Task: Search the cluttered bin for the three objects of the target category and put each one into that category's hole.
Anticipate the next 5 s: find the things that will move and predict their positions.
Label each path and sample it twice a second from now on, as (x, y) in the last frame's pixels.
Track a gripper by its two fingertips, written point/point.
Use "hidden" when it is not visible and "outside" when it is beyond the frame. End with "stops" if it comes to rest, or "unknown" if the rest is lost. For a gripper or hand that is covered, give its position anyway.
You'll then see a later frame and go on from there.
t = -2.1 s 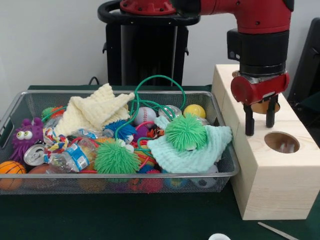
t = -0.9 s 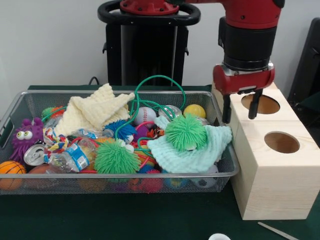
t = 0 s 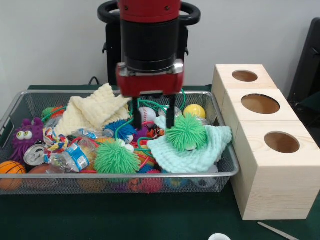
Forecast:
crumpled multicolored paper wad: (55, 143) (55, 143) (55, 143) (55, 143) (55, 143) (55, 143) (55, 144) (54, 148) (54, 152) (53, 150) (56, 137)
gripper: (152, 132)/(129, 134) (107, 150)/(84, 154) (70, 150)/(48, 158) (54, 142)/(32, 150) (51, 134)/(29, 141) (55, 132)/(33, 140) (58, 138)/(38, 146) (60, 146)/(42, 154) (53, 150)/(52, 151) (52, 142)/(52, 142) (56, 125)/(56, 125)

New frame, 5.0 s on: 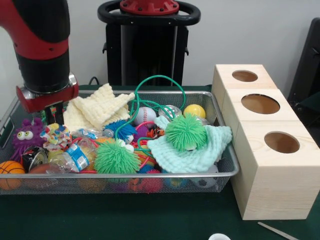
crumpled multicolored paper wad: (56, 137) (67, 124) (138, 112) (234, 103) (277, 117) (260, 143) (245, 148) (254, 139) (264, 129) (266, 124) (279, 124)
gripper: (55, 128)/(55, 128) (66, 115)/(66, 115) (138, 101)/(138, 101) (233, 91)/(233, 91) (275, 109)/(275, 109) (253, 135)/(253, 135) (240, 139)/(240, 139) (250, 129)/(250, 129) (259, 118)/(259, 118) (262, 115)/(262, 115) (274, 114)/(274, 114)

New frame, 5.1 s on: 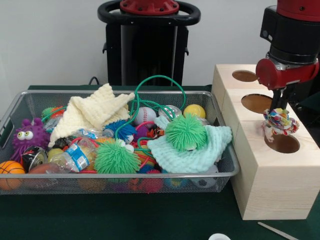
crumpled multicolored paper wad: (281, 124) (288, 139) (287, 146) (285, 146) (284, 140) (282, 132) hidden hidden hidden hidden hidden
gripper: (277, 116)/(277, 116) (284, 136)/(284, 136) (283, 144)/(274, 146) (287, 143)/(272, 147) (286, 139)/(271, 143) (283, 126)/(268, 129) (268, 120)/(268, 120) (267, 115)/(267, 115) (217, 115)/(217, 115) (124, 123)/(124, 123) (109, 132)/(109, 132)

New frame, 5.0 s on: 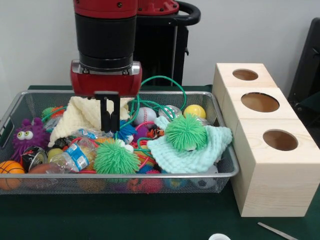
gripper: (107, 131)/(107, 131) (126, 135)/(126, 135) (142, 138)/(142, 138) (149, 138)/(149, 138) (145, 135)/(145, 135) (112, 121)/(112, 121) (84, 118)/(61, 121) (87, 107)/(64, 111) (100, 103)/(79, 107) (95, 102)/(75, 106) (98, 101)/(80, 105)

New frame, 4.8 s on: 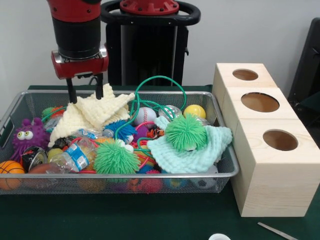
pale yellow cloth: (91, 112) (91, 113) (91, 114) (91, 115) (92, 112) (104, 109) (122, 109) (125, 115) (122, 133) (121, 145) (121, 145)
gripper: (95, 99)/(76, 103) (105, 111)/(88, 116) (112, 120)/(97, 126) (104, 126)/(102, 127) (99, 117)/(99, 117) (116, 91)/(116, 91) (133, 80)/(133, 80) (124, 81)/(124, 81) (109, 85)/(87, 90) (103, 89)/(82, 93) (76, 100)/(56, 105)

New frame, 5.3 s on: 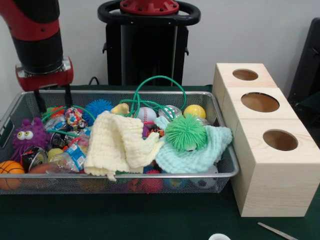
crumpled multicolored paper wad: (75, 118) (75, 118) (75, 118) (76, 118) (78, 118) (82, 119) (79, 118) (80, 105) (120, 94) (175, 86) (250, 86)
gripper: (64, 108)/(45, 113) (66, 116)/(49, 121) (79, 111)/(62, 117) (78, 115)/(62, 121) (85, 119)/(70, 125) (84, 125)/(84, 125) (77, 122)/(77, 122) (76, 110)/(75, 110) (101, 95)/(100, 95) (171, 89)/(170, 89) (249, 90)/(249, 90)

